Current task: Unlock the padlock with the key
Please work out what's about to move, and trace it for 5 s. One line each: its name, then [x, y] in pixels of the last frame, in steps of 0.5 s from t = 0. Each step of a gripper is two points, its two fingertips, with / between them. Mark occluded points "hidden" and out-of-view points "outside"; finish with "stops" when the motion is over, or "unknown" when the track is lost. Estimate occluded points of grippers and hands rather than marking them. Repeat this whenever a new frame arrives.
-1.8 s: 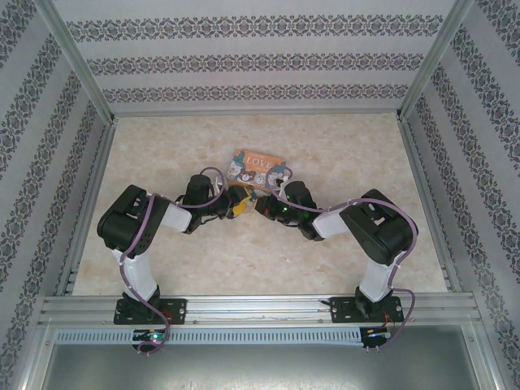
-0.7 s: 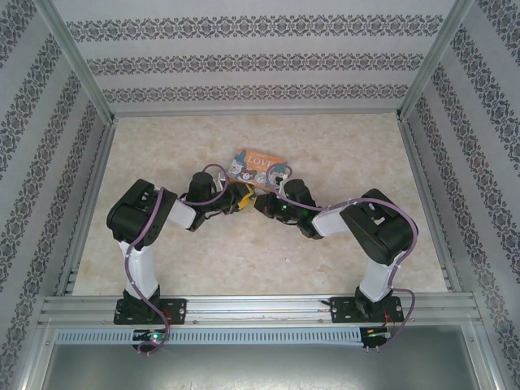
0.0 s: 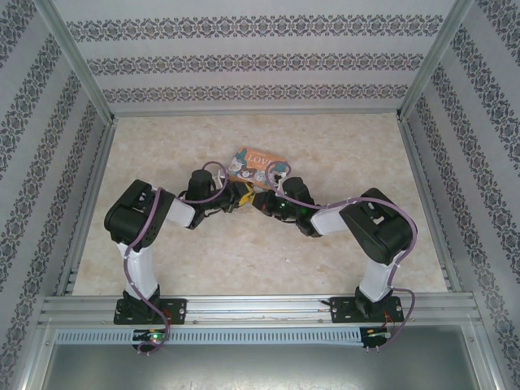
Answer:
robot's right gripper: [252, 200]/[252, 200] [259, 193]/[261, 195] [263, 187]/[271, 187] [263, 199]/[273, 189] [264, 209]/[278, 185] [265, 212]/[279, 184] [263, 218]/[271, 195] [258, 212]/[261, 197] [254, 205]/[256, 198] stops

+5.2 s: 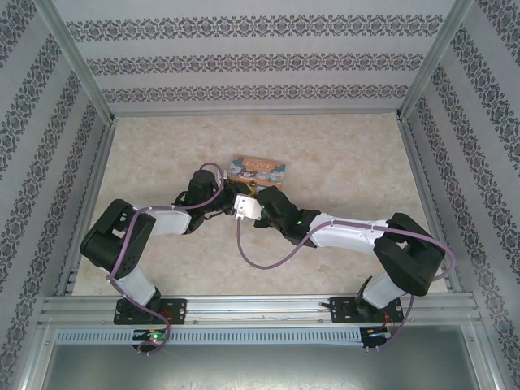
small blue padlock: [252, 187] [252, 187] [252, 184] [252, 184] [252, 184] [255, 189] [257, 193] [263, 197] [268, 200] [268, 202] [266, 206]
small silver key: [254, 193] [254, 193] hidden hidden [256, 190] [259, 193] [262, 196] [269, 200] [274, 204] [273, 208] [270, 214]
robot's left gripper: [253, 194]/[253, 192] [253, 193]/[253, 191] [253, 192]/[253, 190] [252, 189]/[253, 186] [251, 189]/[252, 186] [252, 190]/[253, 186] [252, 194]/[255, 187] [238, 190]/[241, 183] [214, 186]/[221, 178] [205, 185]/[214, 178] [203, 183]/[212, 176]
robot's right gripper: [254, 200]/[254, 200] [254, 199]/[254, 199] [254, 197]/[254, 197] [253, 194]/[253, 194] [253, 193]/[253, 193] [254, 193]/[254, 193] [257, 192]/[257, 192] [266, 199]/[266, 199] [276, 206]/[276, 206] [277, 207]/[277, 207] [277, 214]/[277, 214]

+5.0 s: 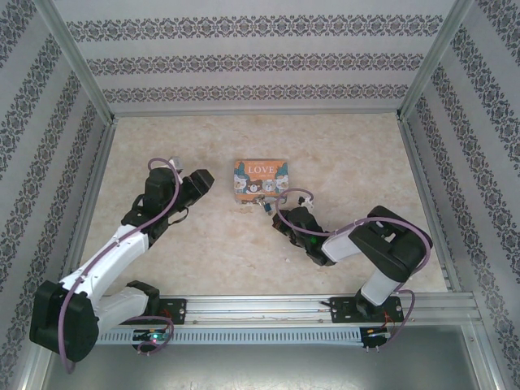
small silver key: [270, 214] [269, 214] hidden hidden hidden hidden [253, 213] [254, 214] [255, 214] [258, 214] [263, 213]
robot's left gripper: [203, 183]/[212, 176] [199, 183]/[209, 174] [195, 182]/[206, 173] [193, 182]/[204, 172] [191, 182]/[203, 172] stops
robot's right gripper: [277, 214]/[277, 214] [275, 207]/[285, 212] [263, 204]/[283, 208] [255, 201]/[272, 202] [249, 204]/[265, 205] [252, 205]/[266, 206] [258, 204]/[267, 205] [258, 204]/[264, 204] [260, 202]/[263, 203] [265, 202]/[265, 202] [271, 200]/[271, 200]

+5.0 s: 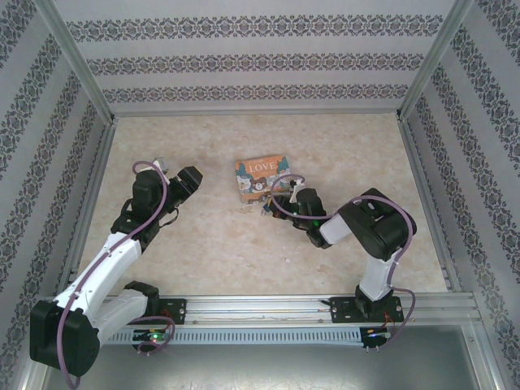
small blue padlock: [267, 206] [272, 203] [277, 199] [280, 198] [283, 198] [284, 205] [283, 223] [282, 242] [281, 252] stops
small silver key: [263, 213] [268, 209] [273, 205] [277, 204] [280, 205] [282, 212] [283, 231] [283, 250] [282, 260] stops
robot's left gripper: [188, 183]/[199, 172] [182, 183]/[195, 172] [180, 186]/[197, 173] [176, 186]/[195, 174] [170, 183]/[190, 172] [167, 182]/[187, 172] [166, 182]/[186, 171] [167, 182]/[187, 171] [166, 182]/[185, 171] [166, 183]/[185, 172] [160, 181]/[181, 171]
robot's right gripper: [271, 200]/[271, 200] [274, 196]/[274, 196] [279, 194]/[279, 194] [288, 193]/[288, 193] [290, 191]/[290, 191] [289, 205]/[289, 205] [289, 236]/[289, 236] [284, 247]/[284, 247] [278, 247]/[279, 247] [275, 241]/[281, 241] [287, 209]/[299, 209]

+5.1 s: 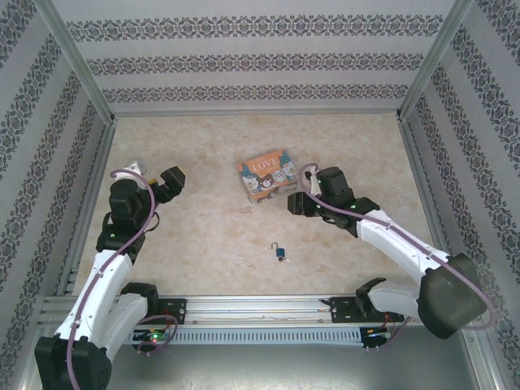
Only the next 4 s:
robot's left gripper: [157, 180]/[178, 169] [142, 173]/[168, 162] [130, 173]/[157, 161] [123, 185]/[150, 172] [127, 192]/[155, 182] [136, 185]/[164, 178] [146, 183]/[173, 180] [151, 180]/[178, 178] [151, 179]/[178, 178]
robot's right gripper: [290, 202]/[303, 202] [327, 180]/[355, 184] [345, 182]/[374, 187] [337, 176]/[366, 177] stops

